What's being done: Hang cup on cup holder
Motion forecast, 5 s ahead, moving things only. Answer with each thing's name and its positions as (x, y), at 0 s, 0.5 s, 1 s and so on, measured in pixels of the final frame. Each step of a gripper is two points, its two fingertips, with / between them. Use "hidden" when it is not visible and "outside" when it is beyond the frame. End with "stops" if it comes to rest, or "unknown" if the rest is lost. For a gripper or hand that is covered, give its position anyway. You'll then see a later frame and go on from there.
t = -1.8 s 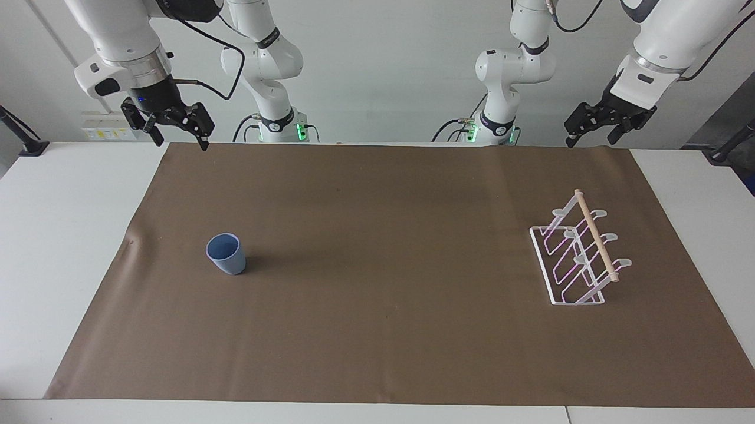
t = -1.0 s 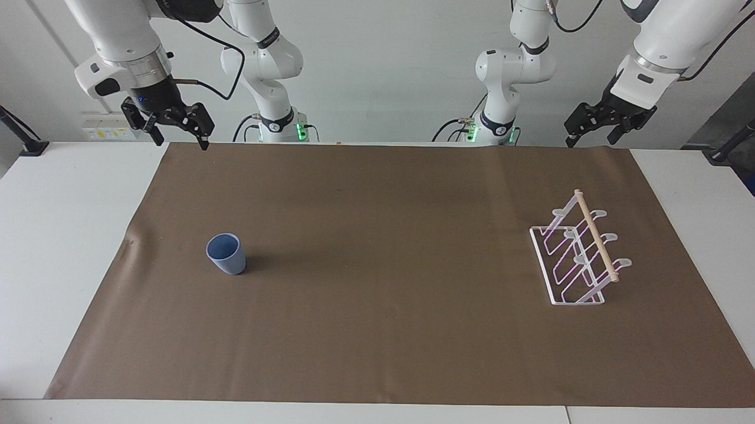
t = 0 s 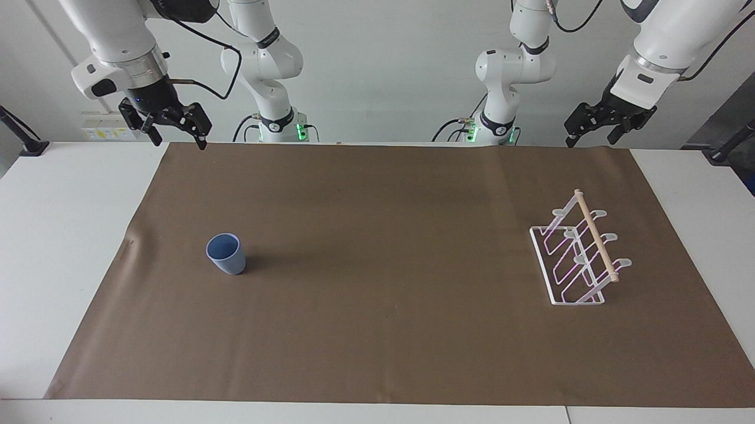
blue cup: (226, 253) (226, 253) (226, 253) (226, 253) (226, 253) (226, 253) (226, 253) (226, 253) (226, 253) (230, 256) (246, 244)
robot's right gripper: (160, 143)/(201, 146) (160, 143)/(202, 146) (158, 150)/(201, 152) (147, 179)/(190, 178) (162, 218)/(201, 215) (178, 246)/(215, 243) (185, 261)/(221, 257) (193, 262)/(222, 259) (194, 261)/(221, 258) (212, 261)/(217, 260) (223, 252)/(224, 251)

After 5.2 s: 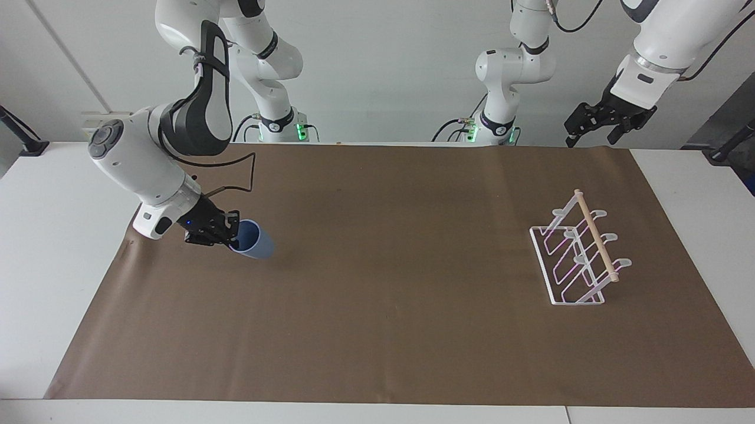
blue cup: (251, 239) (277, 221) (306, 202) (327, 189) (349, 175) (382, 165) (392, 161) (398, 159) stops
robot's left gripper: (572, 144)/(611, 141) (572, 144)/(611, 141) (571, 144)/(610, 141) (551, 142)/(586, 139) (512, 140)/(532, 132) (478, 146)/(479, 128) (461, 158)/(446, 130) (439, 174)/(423, 141) (418, 167)/(403, 134) (413, 173)/(398, 143) (412, 176)/(399, 151)
robot's right gripper: (235, 246)/(236, 245) (259, 230)/(261, 229) (288, 214)/(289, 213) (309, 200)/(310, 199) (332, 184)/(332, 183) (369, 174)/(369, 173) (381, 167)/(381, 166) stops

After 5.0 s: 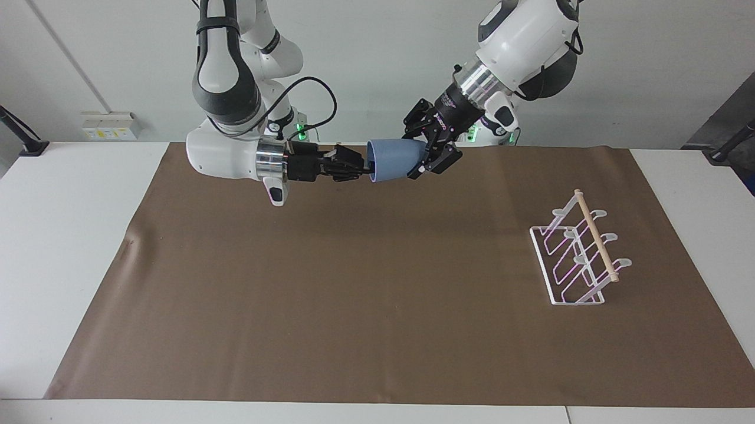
blue cup: (399, 159) (399, 159) (402, 162) (411, 167) (430, 178) (468, 184) (516, 193) (552, 208) (584, 226) (596, 244) (595, 257)
robot's left gripper: (412, 176)/(399, 151) (412, 176)/(399, 151) (417, 179)/(404, 154) (426, 183)/(412, 159) (449, 193)/(438, 172) (480, 197)/(478, 178) (528, 208)/(533, 189) (562, 220)/(576, 204) (593, 236)/(608, 219) (600, 260)/(617, 243) (597, 269)/(617, 253)
robot's right gripper: (382, 169)/(382, 168) (382, 169)/(382, 168) (380, 171)/(383, 164) (369, 177)/(374, 163) (336, 193)/(351, 178) (294, 214)/(322, 201) (249, 225)/(287, 217) (205, 206)/(249, 201) (173, 168)/(218, 168) (163, 150)/(204, 155) (164, 149)/(204, 154)

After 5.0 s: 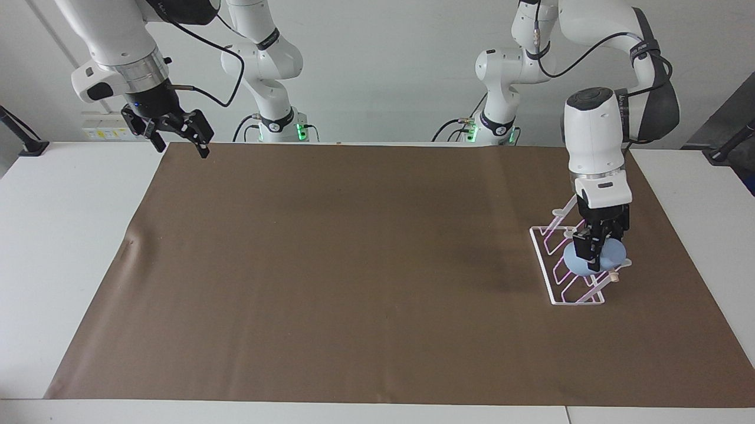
blue cup: (595, 257) (586, 259) (581, 257) (569, 270) stops
robot's left gripper: (598, 269)/(617, 253) (590, 271)/(609, 255) (583, 269)/(602, 254) (578, 267)/(602, 249) (584, 262)/(609, 242) (572, 236)/(601, 215) (574, 186)/(615, 175) (571, 164)/(614, 160) (575, 159)/(619, 158) stops

